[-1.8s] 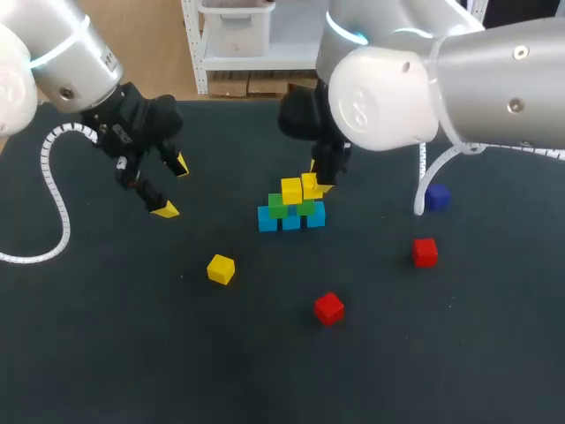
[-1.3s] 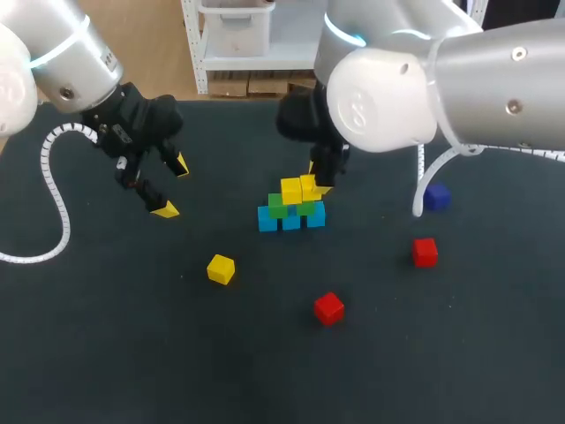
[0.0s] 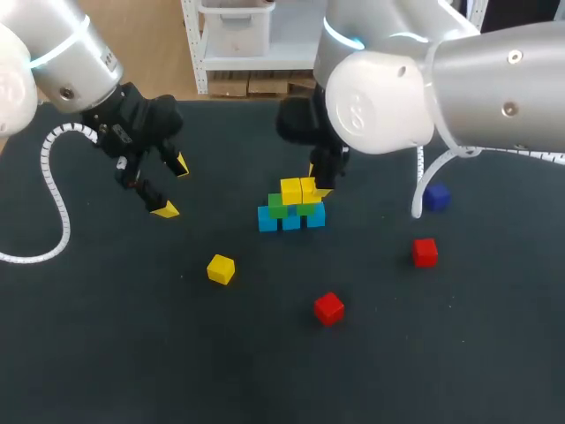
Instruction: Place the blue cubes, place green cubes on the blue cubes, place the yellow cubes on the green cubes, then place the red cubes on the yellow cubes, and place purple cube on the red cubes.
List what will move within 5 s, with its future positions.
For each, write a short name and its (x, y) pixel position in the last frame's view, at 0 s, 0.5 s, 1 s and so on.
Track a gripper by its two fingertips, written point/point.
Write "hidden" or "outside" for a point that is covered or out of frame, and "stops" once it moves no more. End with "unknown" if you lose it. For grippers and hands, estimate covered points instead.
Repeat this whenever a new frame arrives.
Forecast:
robot's left gripper: (182, 174)/(173, 213) (182, 174)/(173, 213) (182, 174)/(173, 213) (182, 174)/(173, 213) (182, 174)/(173, 213) (182, 174)/(173, 213) (182, 174)/(173, 213) (184, 183)/(162, 224) (200, 208)/(177, 252) (211, 235)/(188, 282) (224, 241)/(201, 286)
robot's right gripper: (319, 194)/(316, 180) (318, 194)/(315, 181) (318, 197)/(315, 178) (328, 201)/(322, 164) (370, 179)/(368, 143) (423, 181)/(416, 143) (450, 185)/(442, 146) stops

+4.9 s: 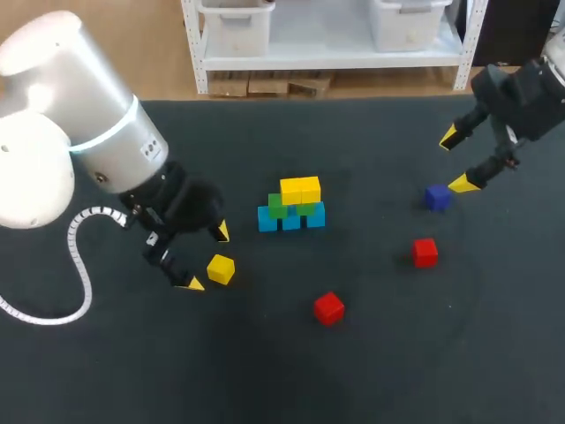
yellow cube: (221, 269) (221, 269) (223, 266) (215, 237) (218, 207) (233, 191) (243, 189) (254, 188) (265, 186) (267, 187) (270, 189)
robot's left gripper: (223, 241)/(199, 286) (227, 243)/(204, 285) (223, 257)/(215, 271) (218, 226)/(212, 240) (211, 196)/(208, 211) (230, 179)/(229, 193) (243, 176)/(242, 190) (254, 176)/(252, 190) (261, 176)/(260, 190) (264, 178)/(263, 191) (266, 179)/(266, 193)

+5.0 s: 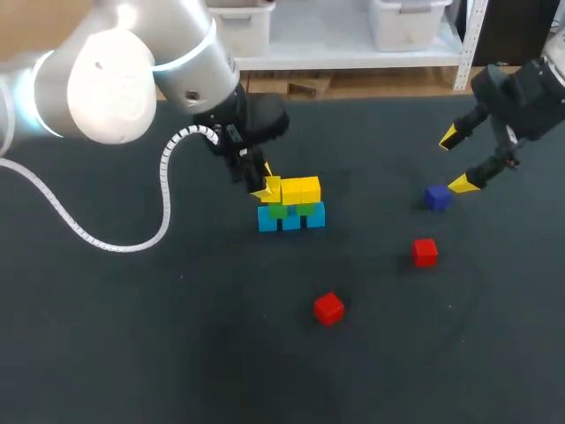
robot's left gripper: (266, 179)/(266, 193) (267, 181)/(267, 194) (267, 182)/(267, 195) (266, 182)/(266, 195) (267, 182)/(267, 195) (267, 183)/(267, 196) (267, 181)/(267, 198) (267, 167)/(266, 204) (237, 175)/(237, 201) (235, 196)/(235, 196) (245, 193)/(245, 193)

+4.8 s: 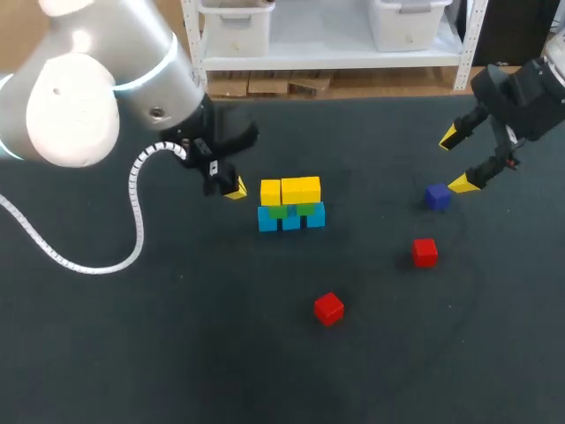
robot's left gripper: (240, 194)/(240, 194) (249, 192)/(249, 192) (254, 192)/(254, 192) (255, 191)/(255, 191) (255, 192)/(255, 192) (255, 189)/(255, 189) (255, 191)/(255, 191) (233, 181)/(234, 200) (211, 170)/(203, 213) (185, 177)/(174, 222) (183, 178)/(173, 223)

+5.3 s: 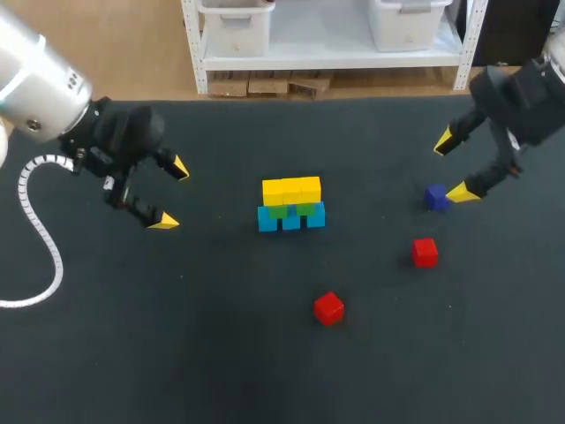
red cube: (329, 308) (329, 308) (329, 308) (329, 308) (329, 308) (329, 308) (328, 306) (334, 248) (333, 184) (313, 173) (292, 174)
robot's right gripper: (451, 196)/(440, 153) (444, 244)/(420, 195) (411, 296)/(372, 249) (367, 321)/(324, 279) (350, 316)/(316, 276) (340, 315)/(323, 290) (337, 309)/(327, 294) (349, 248)/(343, 231) (338, 189)/(336, 172) (314, 172)/(313, 156) (294, 178)/(294, 163)

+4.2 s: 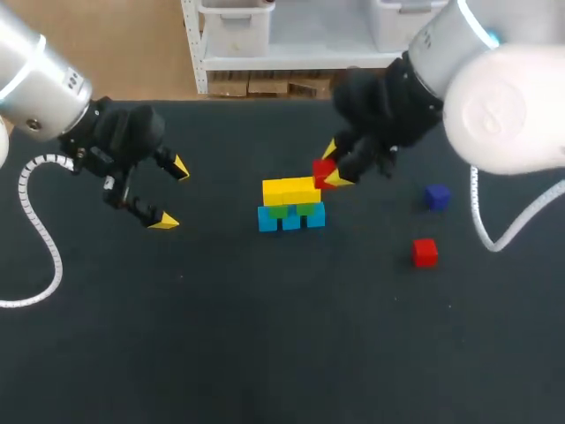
red cube: (325, 173) (305, 174) (284, 174) (282, 178) stops
robot's right gripper: (330, 180)/(328, 163) (303, 171)/(303, 156) (290, 180)/(290, 166) (289, 183)/(289, 169) (286, 183)/(286, 169) (287, 184)/(287, 170) (287, 184)/(287, 170) (287, 185)/(287, 171) (286, 185)/(286, 169) (286, 190)/(288, 157) (322, 175)/(323, 133)

